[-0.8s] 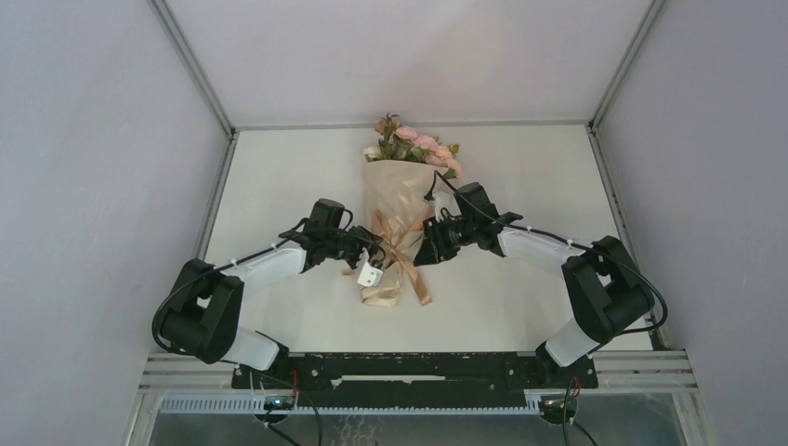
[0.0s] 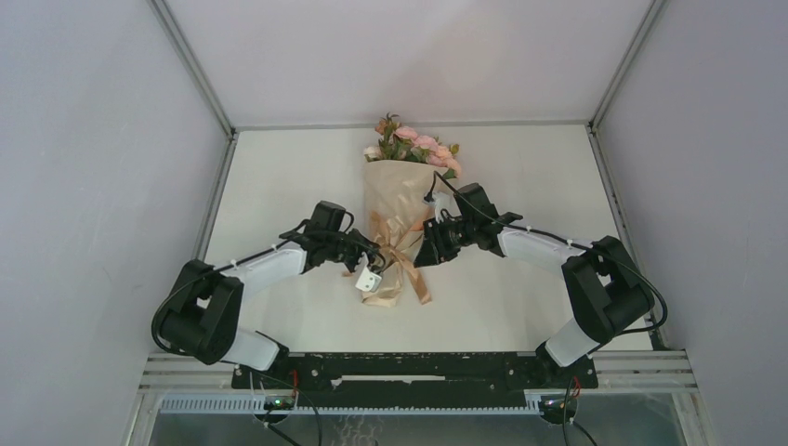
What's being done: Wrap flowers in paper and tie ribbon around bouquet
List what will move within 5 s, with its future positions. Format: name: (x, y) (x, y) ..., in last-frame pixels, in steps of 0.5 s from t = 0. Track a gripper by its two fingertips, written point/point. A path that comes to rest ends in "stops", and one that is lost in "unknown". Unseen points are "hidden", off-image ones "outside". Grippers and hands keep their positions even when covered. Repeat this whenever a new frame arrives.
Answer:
robot's left gripper: (380, 248)/(380, 248) (370, 258)/(370, 258) (358, 270)/(358, 270) (353, 279)/(353, 279) (348, 287)/(348, 287) (347, 290)/(344, 294) (359, 225)/(357, 256) (361, 250)/(358, 260) (366, 226)/(366, 226) (374, 204)/(374, 204) (373, 204)/(373, 204)
robot's right gripper: (414, 264)/(418, 262) (411, 279)/(419, 275) (414, 280)/(424, 274) (420, 280)/(431, 274) (411, 279)/(422, 273) (415, 274)/(415, 274) (415, 276)/(415, 276) (415, 278)/(415, 278) (415, 284)/(415, 284) (411, 293)/(411, 293) (410, 301)/(410, 301)

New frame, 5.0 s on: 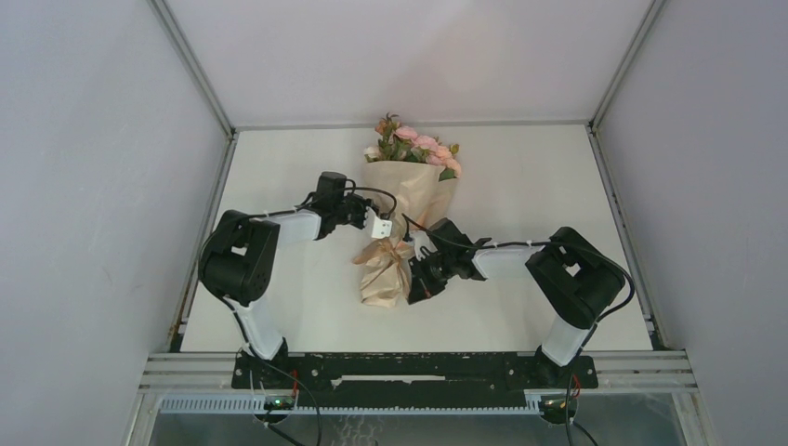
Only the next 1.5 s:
peach satin ribbon: (390, 251) (394, 253) (389, 250) (405, 259)
robot's left gripper: (373, 204)/(373, 204) (367, 211)/(361, 241) (372, 272)/(372, 272) (403, 272)/(402, 279)
robot's right gripper: (410, 302)/(410, 302) (424, 288)/(437, 282) (449, 252)/(464, 249) (473, 240)/(491, 238)

